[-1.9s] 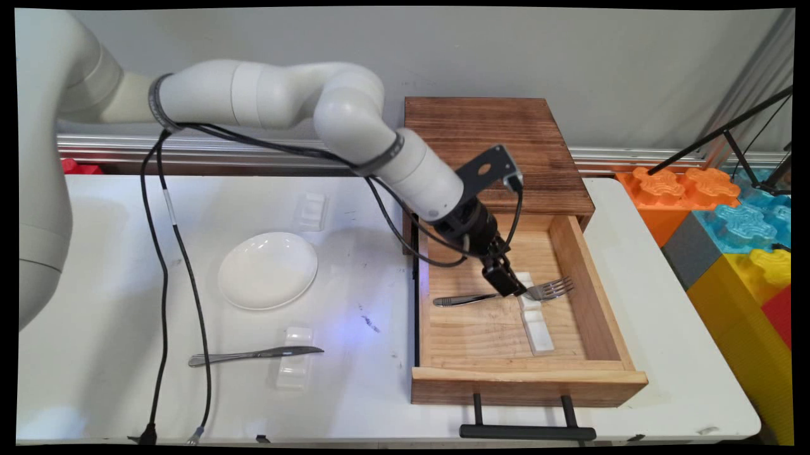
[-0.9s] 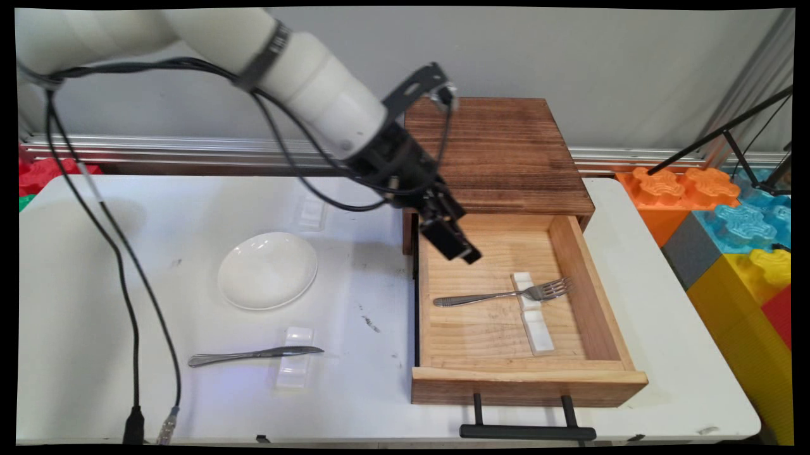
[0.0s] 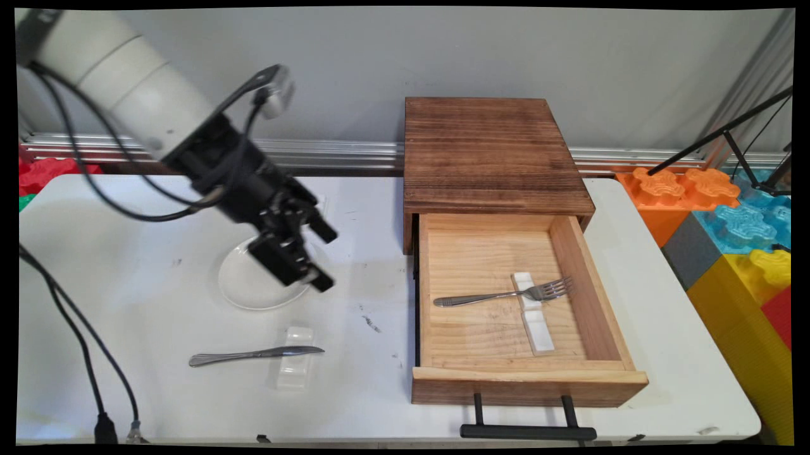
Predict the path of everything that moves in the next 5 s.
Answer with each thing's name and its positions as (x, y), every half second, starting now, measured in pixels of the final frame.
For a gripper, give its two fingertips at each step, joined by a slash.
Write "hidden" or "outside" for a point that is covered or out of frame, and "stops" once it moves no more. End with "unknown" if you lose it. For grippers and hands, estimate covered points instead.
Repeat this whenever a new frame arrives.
silver table knife: (257, 355) (257, 355) (257, 355) (257, 355) (257, 355) (257, 355) (257, 355) (257, 355) (259, 355) (263, 349) (265, 336)
black robot gripper: (328, 287)/(333, 238) (250, 319)/(267, 267) (210, 344)/(230, 289) (209, 355)/(230, 300) (208, 367)/(229, 312) (220, 370)/(239, 315) (235, 370)/(253, 316) (244, 370)/(258, 327) (256, 363)/(262, 343) (263, 352)/(265, 344) (264, 340)/(267, 331)

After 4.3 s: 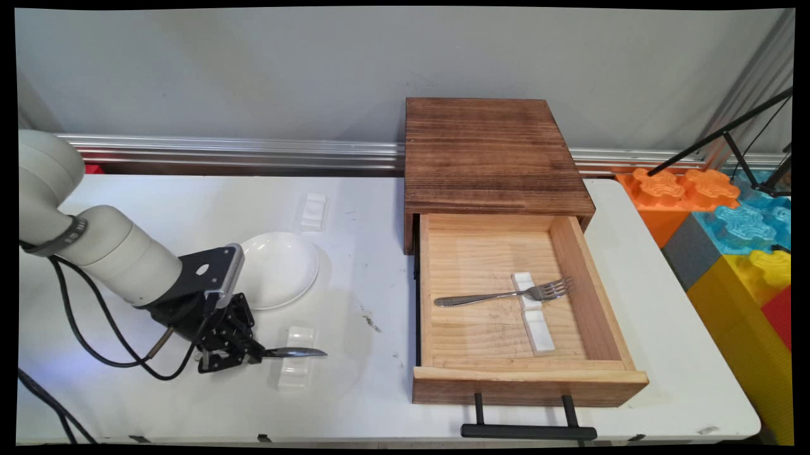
silver table knife: (262, 355) (264, 342) (266, 329) (274, 312) (305, 289) (353, 273) (411, 269) (457, 268) (491, 270) (513, 283) (523, 299)
black robot gripper: (262, 358)/(265, 350) (263, 345)/(266, 337) (265, 333)/(268, 324) (273, 317)/(277, 308) (304, 296)/(307, 286) (351, 282)/(354, 270) (407, 279)/(409, 266) (452, 278)/(453, 265) (486, 281)/(486, 268) (510, 292)/(507, 279) (520, 308)/(518, 296)

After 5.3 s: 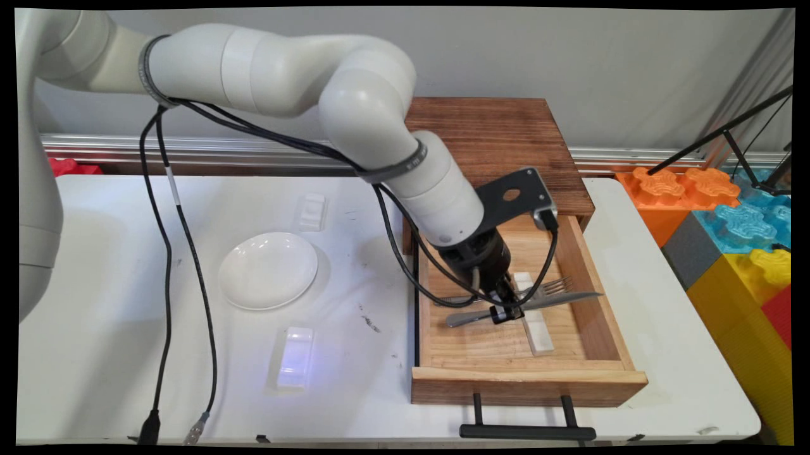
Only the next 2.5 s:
silver table knife: (523, 307) (520, 314) (517, 321) (514, 327) (511, 331) (508, 335)
black robot gripper: (520, 316)/(518, 305) (514, 323)/(512, 312) (513, 330)/(510, 318) (511, 336)/(509, 324) (509, 340)/(507, 328) (508, 342)/(506, 330)

